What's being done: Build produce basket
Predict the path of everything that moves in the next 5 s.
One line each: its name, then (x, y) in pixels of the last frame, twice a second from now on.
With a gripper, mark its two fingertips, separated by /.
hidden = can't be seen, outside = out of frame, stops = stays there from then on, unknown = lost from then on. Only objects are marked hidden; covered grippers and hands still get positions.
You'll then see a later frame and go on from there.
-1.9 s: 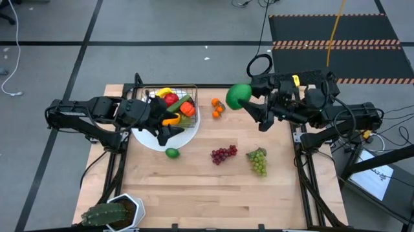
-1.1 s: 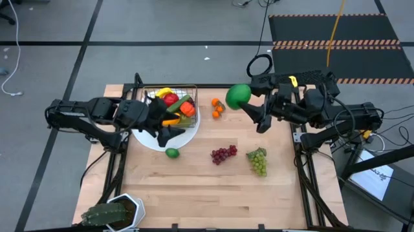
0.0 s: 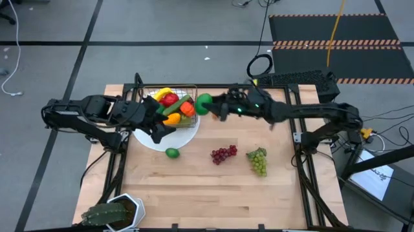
round green lime: (204, 104) (197, 88) (191, 88) (190, 92) stops
small oval green lime: (172, 153) (172, 153) (172, 153) (172, 153) (172, 153) (172, 153) (172, 153) (172, 153) (172, 154) (175, 154) (182, 151)
robot's left gripper: (169, 119)/(177, 130) (166, 117)/(175, 125) (164, 111)/(175, 118) (163, 107)/(174, 114) (155, 111)/(166, 121) (166, 135)/(169, 150) (168, 150)/(166, 165) (170, 146)/(168, 161) (174, 148)/(172, 162) (172, 151)/(171, 160) (182, 149)/(182, 157)
robot's right gripper: (203, 104)/(206, 99) (195, 88)/(200, 84) (190, 87)/(195, 82) (189, 92)/(194, 84) (196, 89)/(200, 78) (206, 117)/(210, 109) (210, 137)/(217, 128) (212, 139)/(219, 128) (214, 125)/(224, 113) (232, 104)/(243, 92) (243, 86)/(257, 75)

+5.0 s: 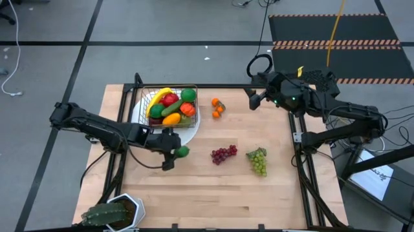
small oval green lime: (182, 151) (184, 125) (187, 91) (188, 82) (190, 73) (190, 74) (190, 74) (190, 82) (188, 94) (183, 105) (184, 116)
robot's left gripper: (182, 149)/(182, 157) (185, 124)/(188, 132) (185, 90)/(192, 96) (189, 78)/(194, 76) (191, 75)/(192, 69) (189, 75)/(194, 74) (188, 72)/(195, 77) (189, 71)/(195, 81) (187, 93)/(192, 102) (178, 105)/(182, 113) (179, 111)/(183, 120)
robot's right gripper: (243, 86)/(257, 75) (236, 92)/(246, 80) (233, 97)/(239, 87) (234, 96)/(238, 87) (234, 95)/(238, 88) stops

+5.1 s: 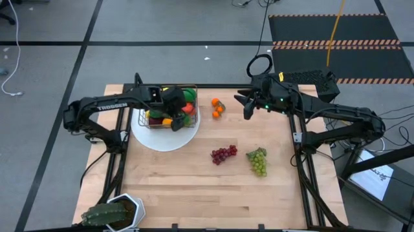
small orange fruit cluster: (217, 108) (217, 108) (217, 108) (217, 108) (217, 108) (217, 108) (218, 108) (217, 109) (216, 109) (219, 103) (226, 96)
robot's left gripper: (178, 110)/(183, 121) (171, 110)/(179, 115) (170, 109)/(175, 112) (167, 102)/(169, 105) (169, 99)/(172, 102) (171, 96)/(174, 99) (171, 93)/(174, 96) (173, 92)/(176, 95) (173, 93)/(176, 96) (174, 93)/(177, 96) (174, 98)/(177, 101)
robot's right gripper: (235, 96)/(238, 92) (238, 91)/(240, 87) (227, 89)/(229, 87) (219, 96)/(223, 97) (216, 106)/(222, 108) (218, 103)/(224, 104) (217, 104)/(222, 104) (218, 105)/(222, 105) (219, 105)/(219, 105) (220, 97)/(220, 97) (236, 88)/(236, 88)

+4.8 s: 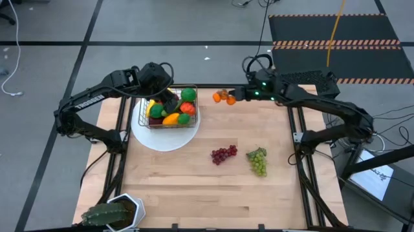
small orange fruit cluster: (224, 97) (229, 94) (235, 91) (238, 91) (237, 93) (235, 97) (230, 102) (223, 108) stops
robot's left gripper: (175, 96)/(177, 99) (172, 101)/(175, 104) (178, 106)/(182, 108) (187, 110)/(189, 112) (188, 112)/(191, 113) (193, 106)/(195, 107) (207, 98)/(209, 101) (221, 106)/(227, 115) (222, 104)/(228, 114) (224, 100)/(228, 110) (225, 103)/(226, 108)
robot's right gripper: (229, 92)/(229, 92) (243, 83)/(243, 83) (248, 85)/(248, 85) (246, 94)/(246, 94) (246, 96)/(246, 95) (245, 97)/(245, 97) (240, 94)/(240, 94) (230, 101)/(230, 101) (227, 105)/(227, 105) (229, 103)/(229, 103) (229, 101)/(229, 101)

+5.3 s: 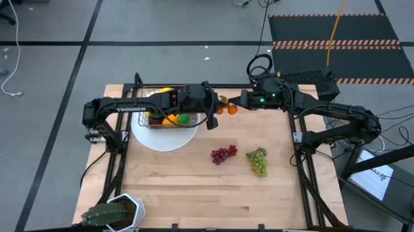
small orange fruit cluster: (226, 106) (221, 101) (190, 99) (168, 106) (157, 114) (152, 119) (152, 119) hidden hidden (152, 119) (152, 119)
robot's left gripper: (225, 104)/(226, 105) (220, 99)/(221, 99) (191, 94)/(191, 94) (158, 104)/(159, 104) (153, 114)/(153, 115) (153, 111)/(157, 115) (164, 113)/(168, 116) (182, 132)/(185, 135) (207, 154)/(208, 161) (208, 155)/(209, 167) (212, 148)/(211, 159)
robot's right gripper: (229, 100)/(229, 101) (229, 90)/(231, 92) (236, 76)/(239, 77) (236, 75)/(239, 77) (235, 78)/(238, 80) (233, 84)/(236, 85) (232, 104)/(236, 103) (242, 119)/(245, 116) (250, 127)/(252, 124) (252, 133)/(252, 128) (252, 136)/(252, 131)

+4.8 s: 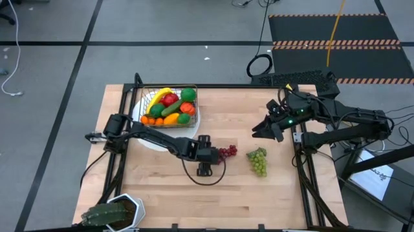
red grape bunch: (223, 154) (223, 154) (223, 154) (223, 154) (218, 155) (212, 134) (203, 105) (183, 78) (162, 48) (157, 40) (151, 33)
robot's left gripper: (211, 150)/(210, 162) (212, 149)/(211, 156) (212, 151)/(211, 156) (211, 156)/(211, 157) (213, 154)/(213, 154) (211, 137)/(211, 138) (197, 102)/(197, 103) (174, 75)/(174, 75) (148, 42)/(147, 42) (141, 25)/(141, 25) (141, 24)/(140, 24)
robot's right gripper: (252, 135)/(252, 131) (252, 136)/(252, 131) (253, 136)/(252, 131) (252, 134)/(252, 128) (250, 128)/(251, 123) (248, 111)/(251, 105) (240, 101)/(244, 95) (225, 98)/(225, 97) (223, 97)/(223, 97) stops

